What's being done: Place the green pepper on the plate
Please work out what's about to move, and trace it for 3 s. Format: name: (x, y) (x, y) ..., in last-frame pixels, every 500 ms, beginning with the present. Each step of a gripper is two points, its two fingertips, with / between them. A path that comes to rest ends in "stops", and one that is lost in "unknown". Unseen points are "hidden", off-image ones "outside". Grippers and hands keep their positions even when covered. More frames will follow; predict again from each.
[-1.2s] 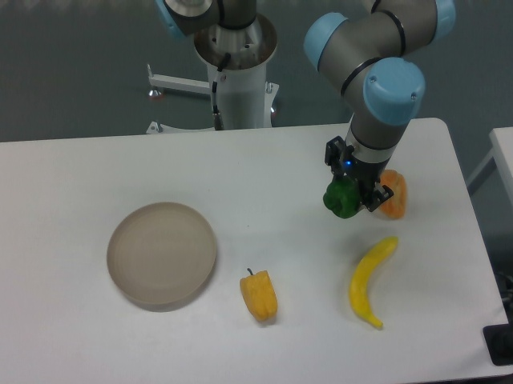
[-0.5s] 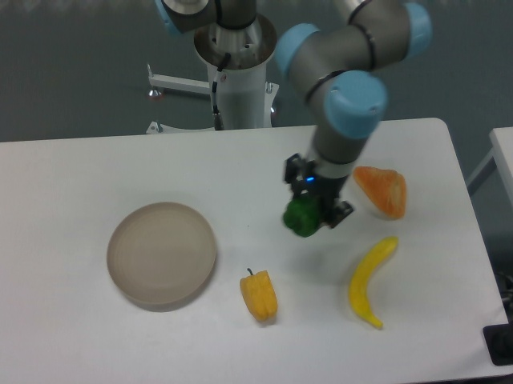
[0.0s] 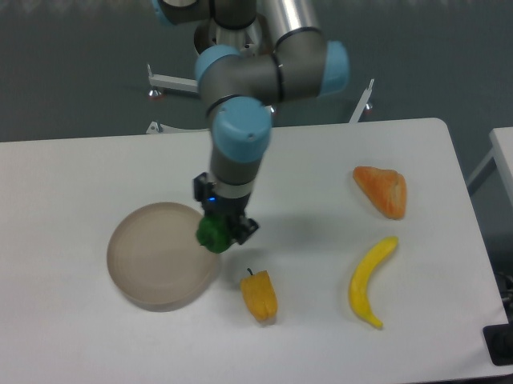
green bell pepper: (214, 233) (165, 250) (155, 261) (157, 259) (160, 258) stops
gripper: (221, 232)/(218, 230) (175, 248)/(169, 243) (168, 262)/(139, 232) (216, 268)/(181, 240) (352, 246)/(310, 222) (385, 241)/(343, 217) (388, 220)/(349, 192)

